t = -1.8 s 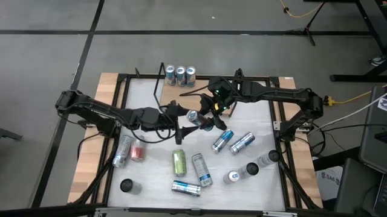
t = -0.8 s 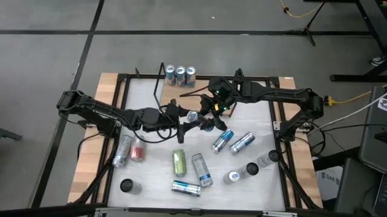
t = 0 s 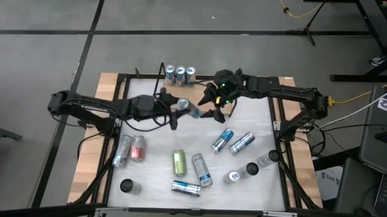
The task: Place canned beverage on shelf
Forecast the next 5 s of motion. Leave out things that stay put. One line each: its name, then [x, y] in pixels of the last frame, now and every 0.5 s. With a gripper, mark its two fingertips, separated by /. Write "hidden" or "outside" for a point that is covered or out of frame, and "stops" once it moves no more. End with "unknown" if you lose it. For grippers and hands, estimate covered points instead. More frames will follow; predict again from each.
blue and silver can: [189, 108] [178, 87] [174, 85] [172, 86] stops
robot's left gripper: [187, 100]/[190, 108] [176, 80]/[179, 88] [174, 77]/[177, 84] [170, 79]/[173, 85] [171, 80]/[174, 86] [170, 80]/[174, 87] [170, 80]/[173, 88] [170, 79]/[174, 88] [169, 77]/[173, 87] [169, 76]/[173, 86] [167, 74]/[172, 83]
robot's right gripper: [200, 116]/[198, 105] [201, 111]/[200, 100] [199, 105]/[199, 93] [200, 100]/[201, 88] stops

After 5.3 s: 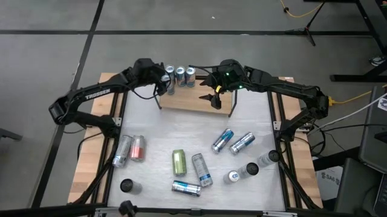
robot's left gripper: [165, 70]/[170, 80] [165, 69]/[170, 80] [169, 78]/[175, 88] [176, 101]/[180, 110] [174, 130]/[174, 141] [171, 137]/[171, 149] [172, 135]/[173, 147] stops
robot's right gripper: [199, 97]/[200, 85] [199, 97]/[200, 85] [199, 97]/[200, 85] [202, 106]/[203, 95] [199, 133]/[204, 123] [208, 135]/[217, 130] [210, 139]/[221, 134] [224, 138]/[235, 132] [230, 136]/[241, 132] [223, 134]/[234, 133] [219, 137]/[230, 138]

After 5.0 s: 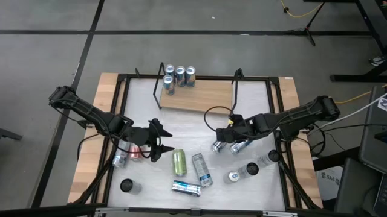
blue and silver can: [223, 140] [223, 140] hidden [223, 140] [222, 139] [220, 139] [215, 136] [206, 130] [197, 125] [188, 121] [179, 117]
silver can with blue label: [242, 143] [242, 143] [242, 143] [242, 143] [242, 143] [244, 145] [247, 148] [251, 151] [254, 153] stops
robot's left gripper: [173, 136]/[175, 148] [173, 136]/[175, 148] [173, 136]/[175, 148] [173, 136]/[175, 148] [173, 136]/[175, 148] [173, 136]/[175, 148] [173, 137]/[174, 148] [171, 134]/[173, 146] [162, 110]/[166, 120] [165, 104]/[170, 112] [168, 107]/[173, 115]
robot's right gripper: [219, 137]/[230, 137] [219, 139]/[229, 142] [218, 138]/[229, 142] [216, 139]/[227, 142] [215, 138]/[225, 141] [213, 140]/[224, 142] [214, 141]/[223, 142] [206, 139]/[213, 138] [190, 128]/[197, 123] [181, 123]/[187, 115] [179, 121]/[184, 112]

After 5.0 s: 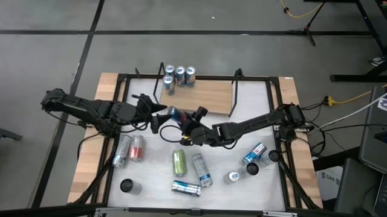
blue and silver can: [178, 116] [178, 117] [176, 115] [177, 115] [177, 113] [178, 112] [180, 110] [182, 109] stops
robot's left gripper: [168, 107]/[173, 115] [170, 107]/[175, 116] [171, 109]/[177, 116] [173, 107]/[179, 112] [176, 109]/[182, 113] [176, 107]/[182, 111] [176, 107]/[181, 110] [178, 102]/[183, 107] stops
robot's right gripper: [179, 121]/[184, 112] [178, 122]/[183, 113] [177, 120]/[182, 111] [178, 119]/[183, 110] [178, 118]/[184, 110] [180, 116]/[185, 108] [177, 120]/[184, 108] [182, 123]/[187, 111] [186, 116]/[191, 105] [183, 117]/[189, 105] [182, 120]/[189, 105]

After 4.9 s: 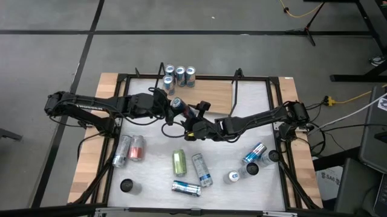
blue and silver can: [183, 108] [183, 108] [183, 103] [187, 98] [183, 90] stops
robot's left gripper: [181, 103]/[185, 108] [180, 102]/[184, 108] [181, 97]/[184, 103] [185, 91]/[188, 97] [184, 85]/[186, 92] [181, 81]/[182, 89] [184, 85]/[184, 92] [183, 84]/[184, 92] [182, 83]/[184, 91] stops
robot's right gripper: [182, 120]/[189, 105] [189, 116]/[196, 101] [207, 117]/[212, 102] [201, 113]/[204, 98] [196, 105]/[199, 91] [191, 105]/[195, 90] stops

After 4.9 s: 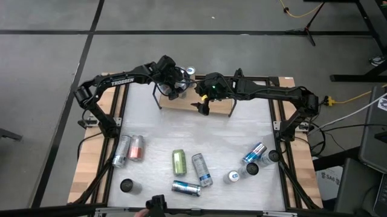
robot's left gripper: [182, 81]/[183, 91] [180, 75]/[183, 86] [176, 68]/[180, 79] [144, 61]/[154, 68] [143, 76]/[151, 79] [150, 84]/[157, 85] [155, 85]/[162, 86] [157, 87]/[163, 87] [155, 86]/[162, 86] [150, 77]/[157, 77] [151, 77]/[156, 80]
robot's right gripper: [191, 104]/[195, 90] [191, 104]/[195, 90] [189, 105]/[193, 92] [187, 107]/[191, 94] [187, 107]/[191, 94] [187, 107]/[191, 93] [187, 107]/[191, 93] [187, 107]/[191, 93] [187, 107]/[191, 93] [191, 106]/[195, 92] [205, 103]/[208, 88]

